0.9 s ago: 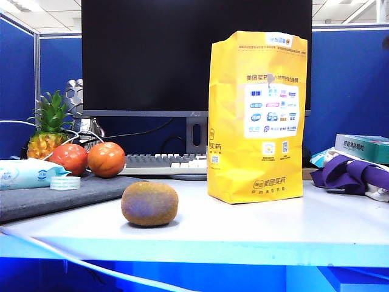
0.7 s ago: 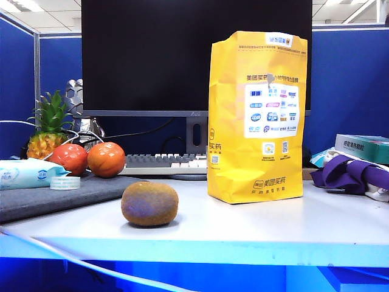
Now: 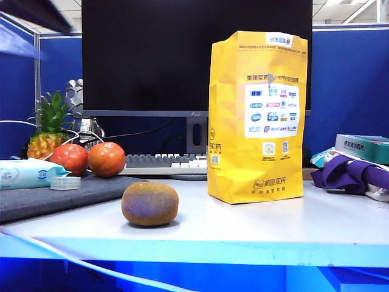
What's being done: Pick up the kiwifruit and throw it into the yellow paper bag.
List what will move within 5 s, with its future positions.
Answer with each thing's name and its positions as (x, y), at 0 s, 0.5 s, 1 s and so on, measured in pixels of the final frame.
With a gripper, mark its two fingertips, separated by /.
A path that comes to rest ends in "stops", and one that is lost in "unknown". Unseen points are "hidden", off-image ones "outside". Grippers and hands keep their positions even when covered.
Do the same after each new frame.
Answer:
brown kiwifruit: (150, 204) (150, 204) (150, 204) (150, 204) (152, 204) (159, 203) (170, 172) hidden hidden hidden hidden
robot's left gripper: (51, 57)/(79, 36) (112, 122)/(114, 133) (145, 162)/(144, 187) (153, 168)/(157, 196) (154, 187)/(159, 215) (162, 198)/(169, 223) (174, 182)/(182, 194) outside/(206, 0) outside (254, 16)/(280, 8) outside
robot's right gripper: outside (354, 18)/outside (325, 52)/(357, 99) (296, 34)/(319, 103) (262, 45)/(288, 122) (261, 39)/(288, 113) (263, 46)/(293, 110) (281, 42)/(323, 74) (280, 6)/(319, 44) (280, 5)/(319, 42) outside

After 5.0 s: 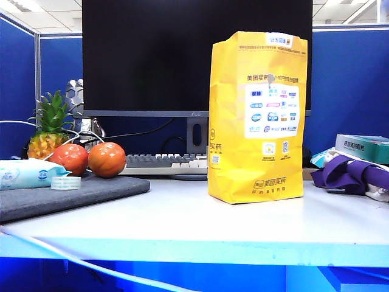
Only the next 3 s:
robot's left gripper: outside outside (3, 38)/(45, 36) (9, 83)/(51, 86) outside/(42, 72) outside outside
robot's right gripper: outside/(375, 8) outside (346, 1)/outside (344, 45)/outside (354, 50)/outside (372, 48)/outside (371, 60)/outside

